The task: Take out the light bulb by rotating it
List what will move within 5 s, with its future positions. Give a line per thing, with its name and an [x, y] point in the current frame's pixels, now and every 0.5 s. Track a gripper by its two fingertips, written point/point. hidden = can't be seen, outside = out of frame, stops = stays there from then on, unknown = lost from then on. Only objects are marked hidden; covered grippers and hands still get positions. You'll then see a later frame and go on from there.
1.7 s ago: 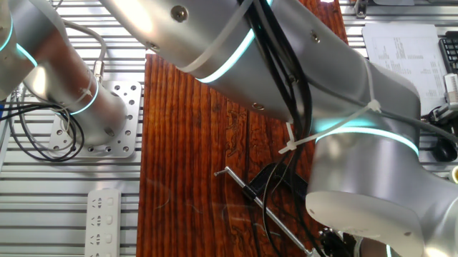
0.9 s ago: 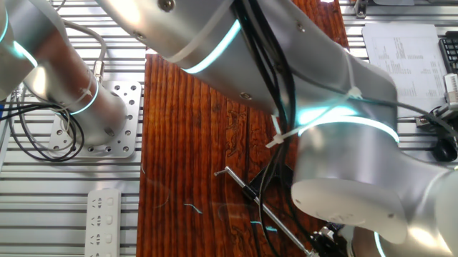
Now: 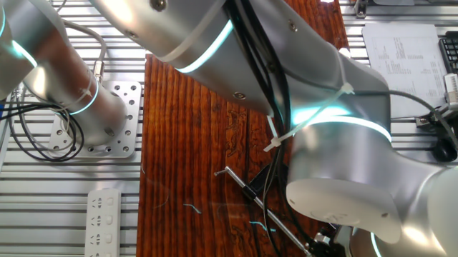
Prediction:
gripper: [316, 252]/outside [316, 254]/outside [315, 256]/outside outside outside/[336, 255] outside/[336, 253] outside/[335, 252] outside/[337, 252] outside/[345, 250] outside/[358, 252] [326, 251]/outside

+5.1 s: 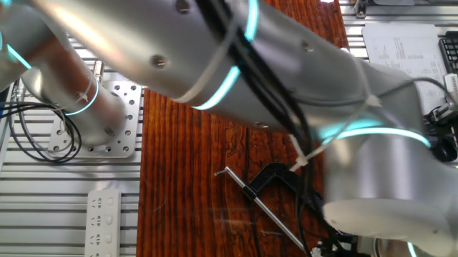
gripper: [327, 251]/outside [325, 247]/outside [320, 245]/outside [321, 245]/outside [320, 245]/outside [321, 247]/outside [322, 249]/outside [320, 251]/outside [319, 254]/outside [319, 256]/outside outside/[339, 255]

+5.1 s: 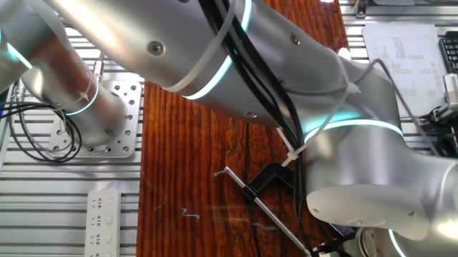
gripper: outside/[339, 255] outside/[339, 252] outside/[338, 252] outside/[343, 252] [320, 255]/[357, 253] [322, 247]/outside [327, 244]/outside [327, 243]/outside [323, 243]/outside [324, 244]/outside [326, 246]/outside

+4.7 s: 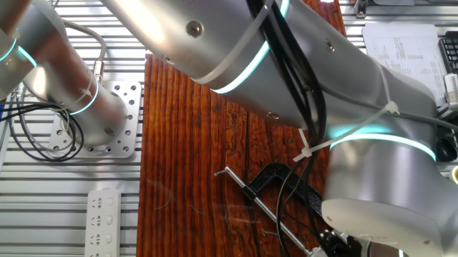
gripper: [325, 245]/outside [325, 247]/outside [323, 248]/outside [321, 251]/outside [320, 253]/outside [319, 254]/[339, 255] [320, 255]/[339, 252] [318, 256]/[337, 250] [318, 256]/[336, 250] [319, 256]/[337, 250] [319, 254]/[354, 249]

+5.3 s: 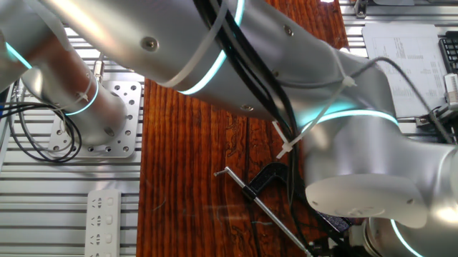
gripper: [320, 250]/[357, 252] [322, 243]/outside [326, 243]/outside [321, 244]/outside [320, 246]/outside [321, 247]/outside [322, 249]/outside [321, 251]/outside [320, 253]/outside [319, 256]/[339, 256] outside/[339, 254]

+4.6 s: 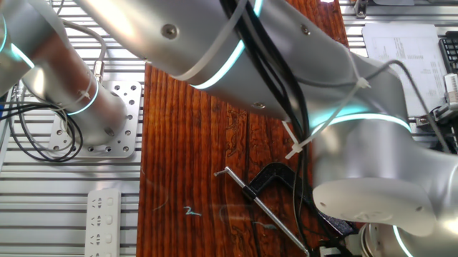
gripper: [319, 256]/[339, 256] outside/[339, 254] outside/[339, 252] outside/[338, 251] [320, 256]/[339, 252] [318, 256]/[350, 251] [319, 252]/[366, 252] [322, 244]/outside [321, 240]/outside [324, 242]/outside [324, 245]/outside

